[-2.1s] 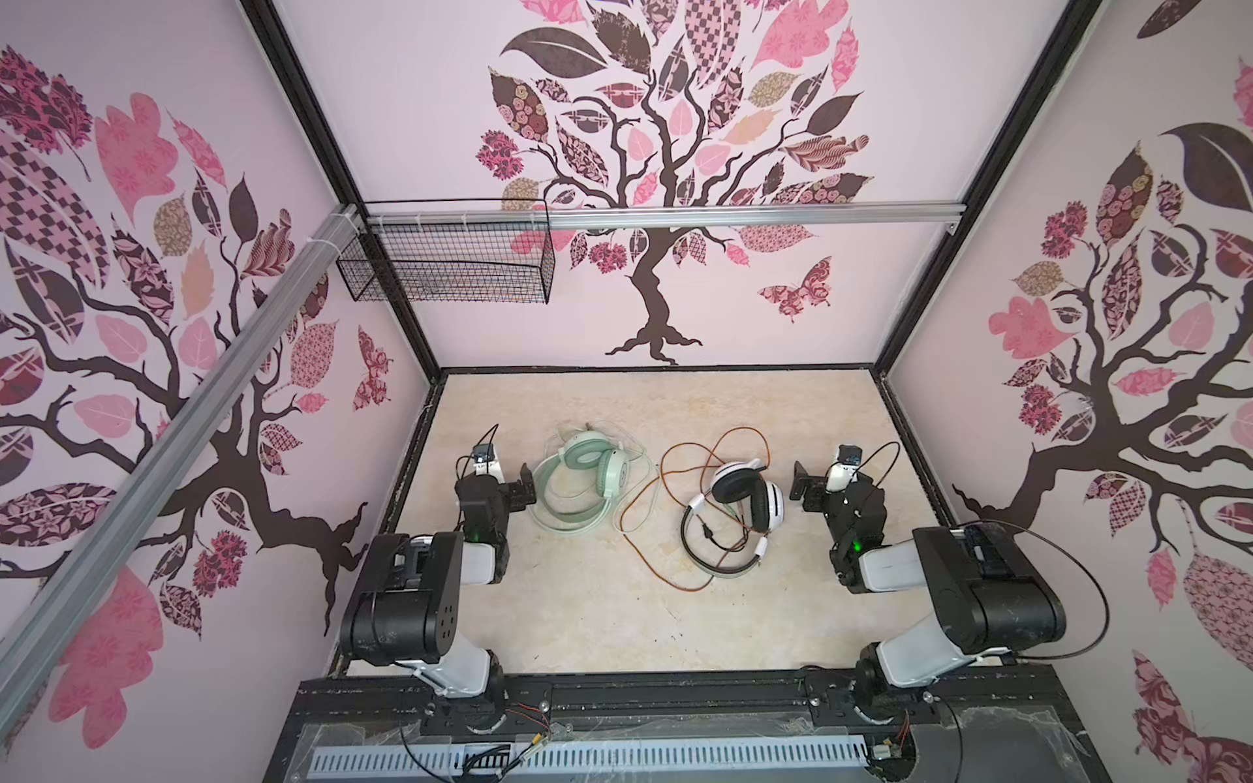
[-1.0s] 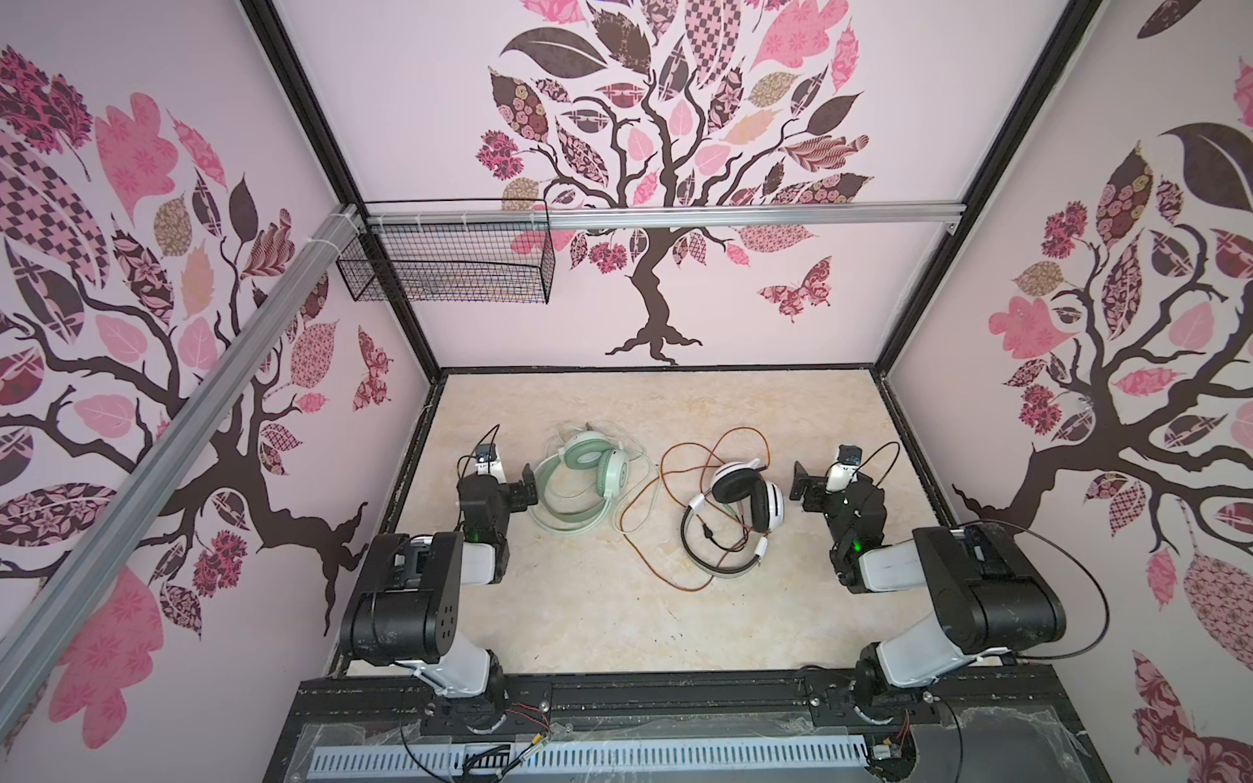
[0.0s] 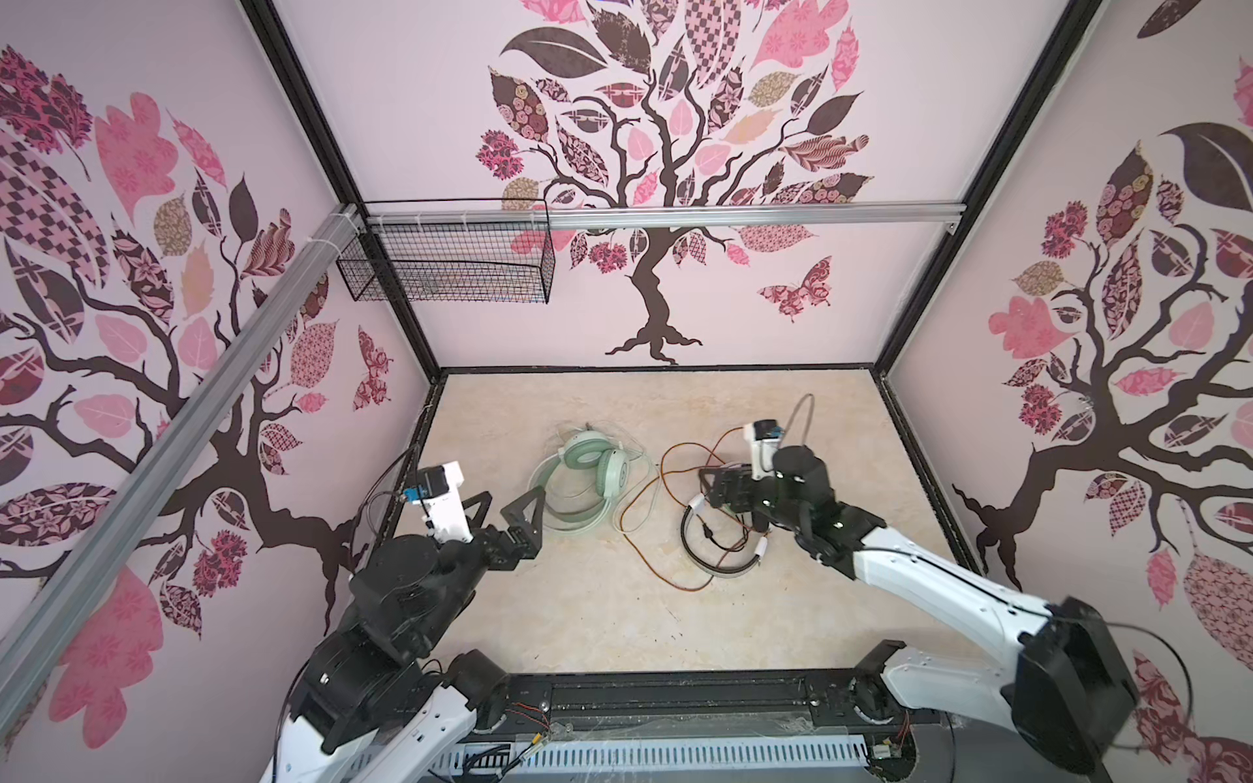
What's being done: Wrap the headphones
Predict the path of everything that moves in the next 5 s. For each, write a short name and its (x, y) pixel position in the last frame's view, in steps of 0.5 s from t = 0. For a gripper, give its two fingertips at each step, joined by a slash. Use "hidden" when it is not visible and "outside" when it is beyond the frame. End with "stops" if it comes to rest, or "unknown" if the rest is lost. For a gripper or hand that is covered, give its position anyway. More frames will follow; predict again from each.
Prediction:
mint green headphones: (582, 478) (578, 480) (582, 478) (583, 482) (587, 497) (637, 497) (666, 499) (668, 503) (673, 503) (679, 504) (668, 506)
robot's left gripper: (498, 493)/(548, 490) (479, 524)/(528, 528) (476, 527)/(527, 530) (485, 525)/(536, 528) (488, 525)/(537, 528) (542, 530)/(585, 526) (597, 572)/(638, 551) (617, 564)/(659, 539) (627, 563)/(661, 542) (641, 560)/(659, 547) (624, 552)/(625, 551)
robot's right gripper: (703, 471)/(743, 467) (597, 442)/(641, 436) (580, 454)/(626, 450) (604, 466)/(648, 460) (618, 482)/(635, 482) (672, 479)/(689, 479) (713, 486)/(730, 488) (702, 490)/(719, 493) (708, 494)/(725, 497) (713, 491)/(730, 494) (694, 481)/(741, 485)

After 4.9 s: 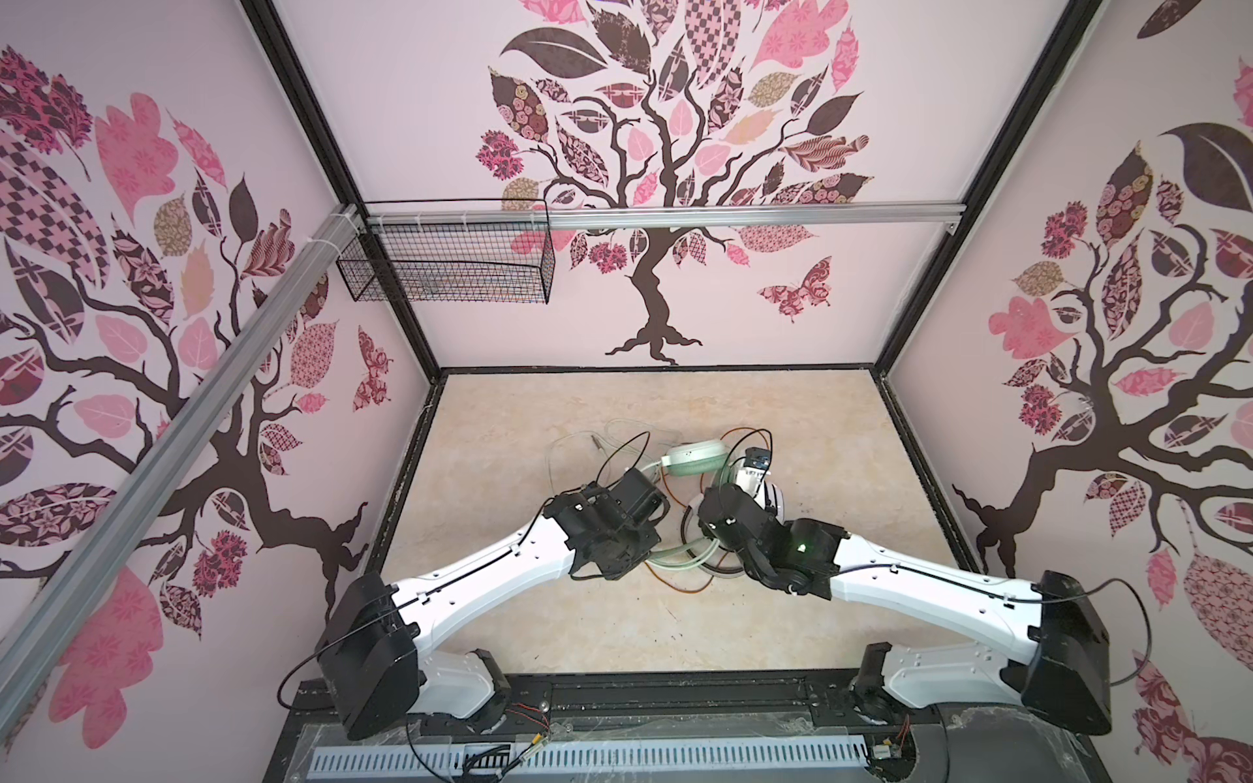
mint green headphones: (681, 505) (630, 509) (626, 544) (618, 538) (632, 537) (649, 519) (666, 496) (652, 528) (639, 559) (621, 551) (639, 506)
robot's left gripper: (643, 552)/(644, 552) (576, 540)/(577, 540) (559, 552)/(560, 552) (553, 539)/(554, 539) (581, 530)/(582, 530) (598, 515)/(599, 515) (609, 495)/(610, 495) (601, 483)/(602, 483) (604, 562)/(605, 562) (626, 553)/(627, 553) (630, 530)/(631, 530)
robot's right gripper: (708, 489)/(738, 495) (743, 449)/(793, 447) (708, 509)/(746, 491) (680, 544)/(701, 522) (652, 531)/(670, 510) (669, 571)/(681, 550) (648, 595)/(657, 579) (649, 585)/(650, 584) (748, 417)/(750, 416) (712, 462)/(713, 461) (685, 537)/(687, 535)

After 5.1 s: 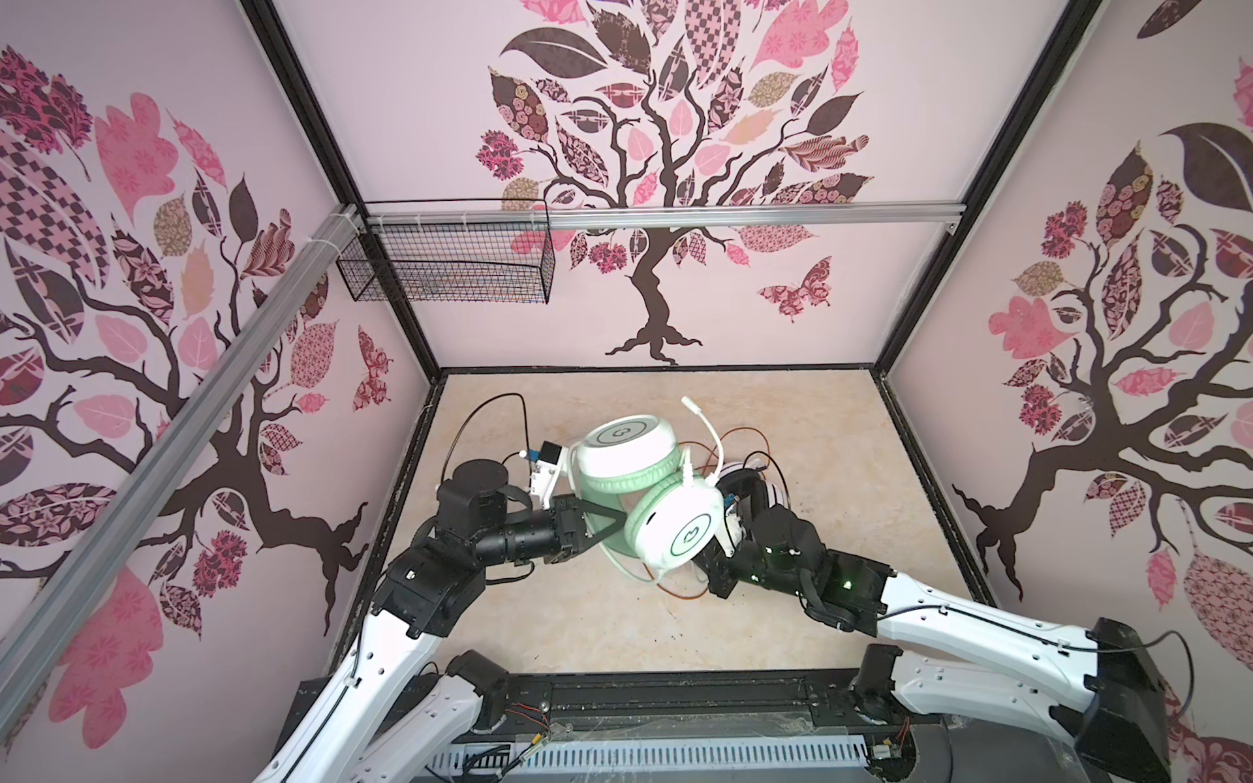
mint green headphones: (644, 495) (621, 456) (600, 448) (600, 457) (594, 495) (618, 533) (641, 555) (648, 565) (640, 550) (632, 501) (634, 464)
robot's left gripper: (626, 523)/(626, 523) (569, 486)/(570, 485) (525, 471)/(526, 471) (532, 473)/(533, 473) (520, 500)/(521, 500) (553, 528)/(554, 528) (582, 548)/(583, 548) (586, 560)/(587, 561) (578, 556)/(579, 556) (563, 503)/(563, 503) (570, 472)/(571, 472)
robot's right gripper: (679, 544)/(681, 542) (697, 558)/(698, 557) (702, 573)/(703, 572) (670, 579)/(672, 577) (674, 529)/(675, 526) (663, 499)/(665, 497) (663, 454)/(664, 452) (666, 468)/(668, 466) (671, 508)/(699, 472) (686, 549)/(713, 523) (680, 554)/(697, 535)

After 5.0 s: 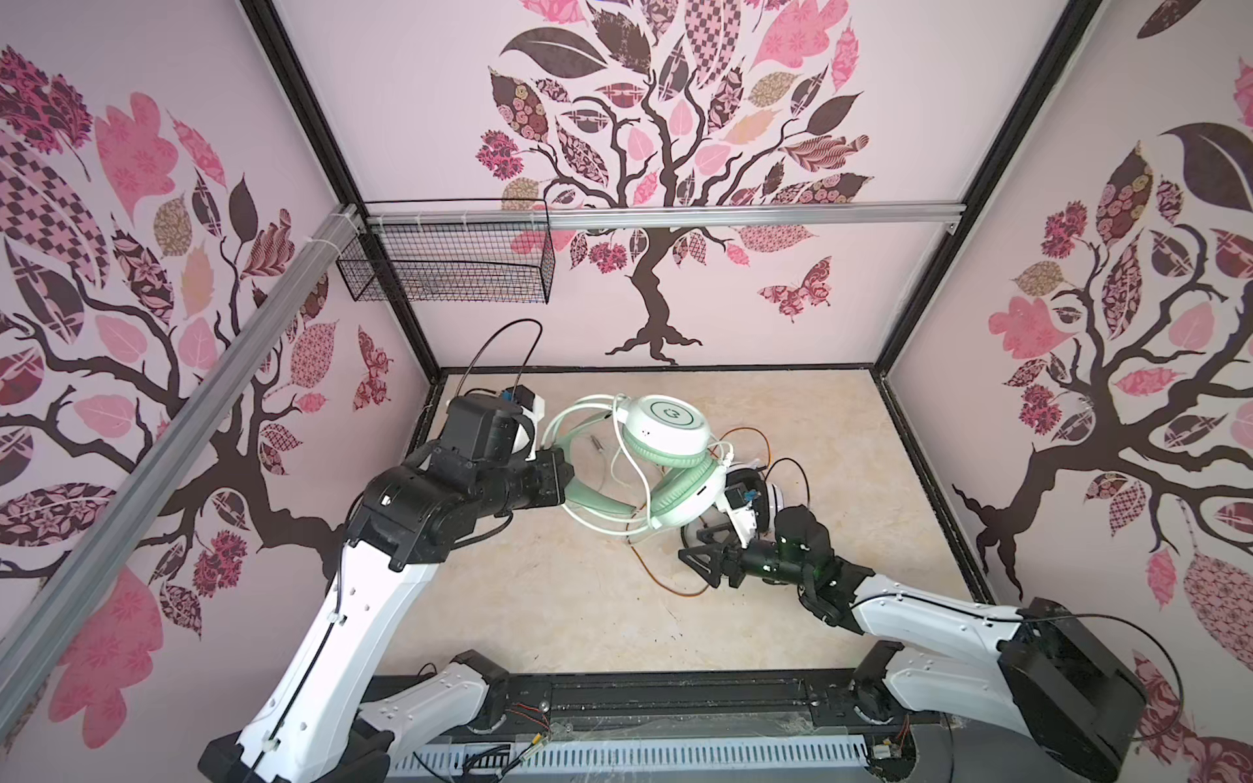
mint green headphones: (634, 464) (631, 439) (611, 413) (606, 410) (602, 407) (596, 405) (583, 404) (563, 408) (559, 421) (563, 427) (578, 457)
robot's left gripper: (570, 472)/(571, 472) (570, 449)/(571, 449) (544, 427)/(545, 426) (534, 424)/(536, 424) (534, 425)/(535, 425) (539, 429)/(540, 428) (534, 446)/(535, 445) (511, 449)/(512, 449) (503, 458)/(504, 458) (503, 463)/(504, 463) (519, 477)/(520, 477)
robot's right gripper: (680, 554)/(697, 535) (660, 511)/(682, 504) (641, 494)/(658, 496) (626, 506)/(641, 507) (609, 515)/(620, 515) (611, 563)/(613, 562) (623, 619)/(624, 618) (688, 588)/(690, 586) (711, 562)/(713, 561) (731, 529)/(733, 527) (681, 526)/(683, 524)

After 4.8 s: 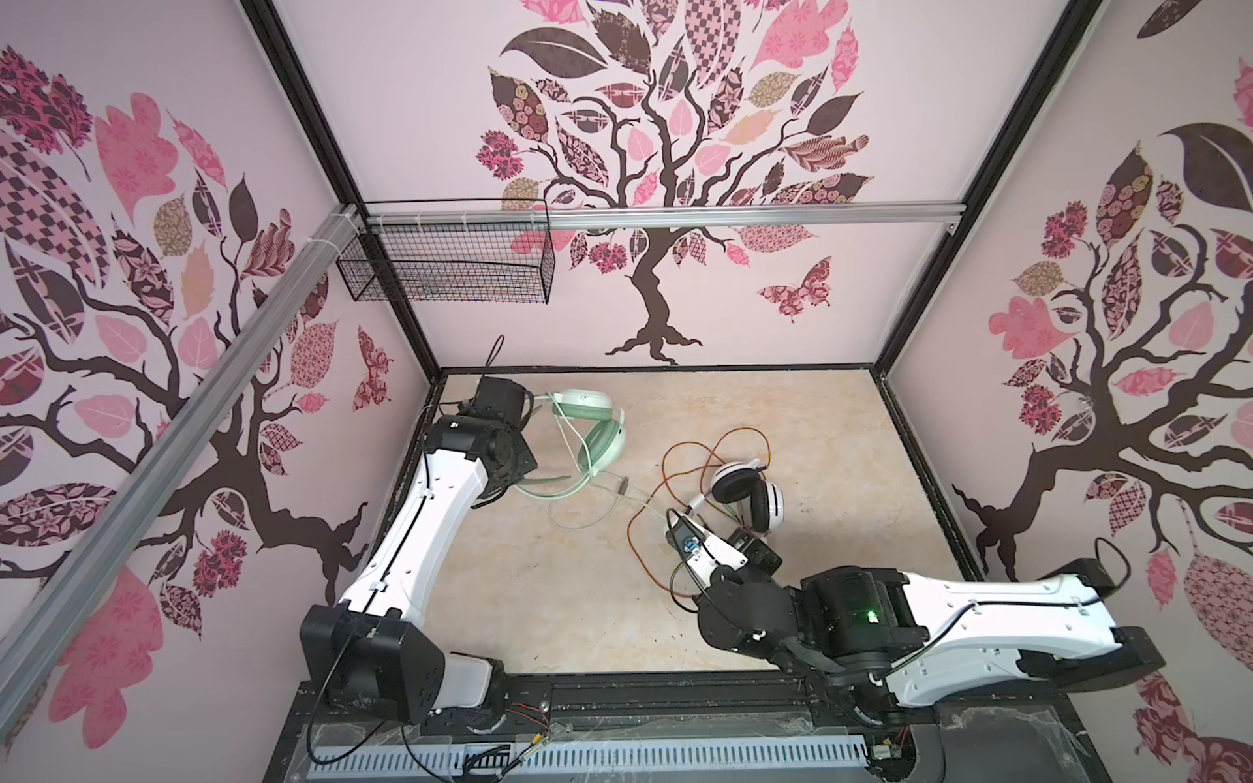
mint green headphones: (568, 440) (597, 491) (637, 542) (649, 555) (656, 546) (649, 553) (643, 526) (632, 453) (631, 406) (619, 372) (589, 356)
robot's left gripper: (507, 473)/(508, 472) (527, 506)/(528, 506) (570, 537)/(572, 537) (582, 556)/(583, 556) (586, 551)/(587, 551) (580, 559)/(581, 559) (577, 528)/(578, 528) (561, 463)/(562, 463) (574, 428)/(575, 428) (555, 381)/(556, 381) (536, 382)/(537, 381)
robot's right gripper: (696, 538)/(698, 536) (660, 501)/(662, 499) (669, 448)/(671, 446) (661, 429)/(663, 427) (655, 406)/(657, 404) (660, 444)/(661, 442) (661, 476)/(678, 459) (663, 493)/(694, 471) (682, 509)/(713, 495) (669, 503)/(699, 498) (610, 439)/(629, 450)

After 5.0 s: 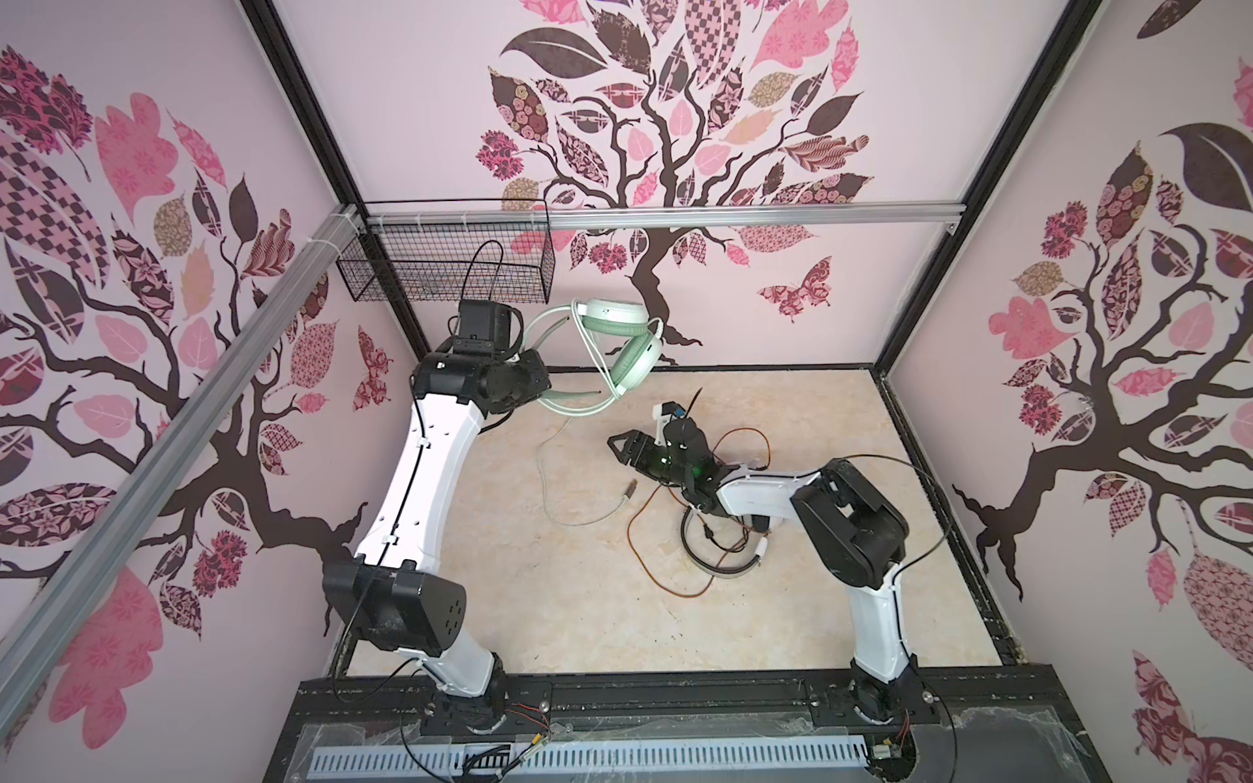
mint green headphones: (589, 356) (589, 356) (589, 356) (590, 355) (589, 349) (573, 353) (581, 404) (589, 456) (612, 488) (634, 521) (649, 542)
robot's left gripper: (536, 382)/(537, 381) (536, 382)/(537, 381) (536, 383)/(537, 382) (537, 383)/(538, 383) (545, 384)/(546, 383) (512, 384)/(513, 384) (508, 441)/(509, 440) (528, 482)/(529, 481) (556, 493)/(557, 493) (561, 514)/(562, 514) (585, 543)/(586, 544)
robot's right gripper: (610, 439)/(629, 450) (586, 409)/(597, 423) (575, 406)/(582, 421) (597, 404)/(598, 405) (636, 471)/(637, 472) (656, 509)/(658, 508) (693, 528)/(695, 526) (701, 522)/(702, 520) (687, 511)/(688, 509) (694, 472)/(695, 470) (661, 473)/(662, 471)

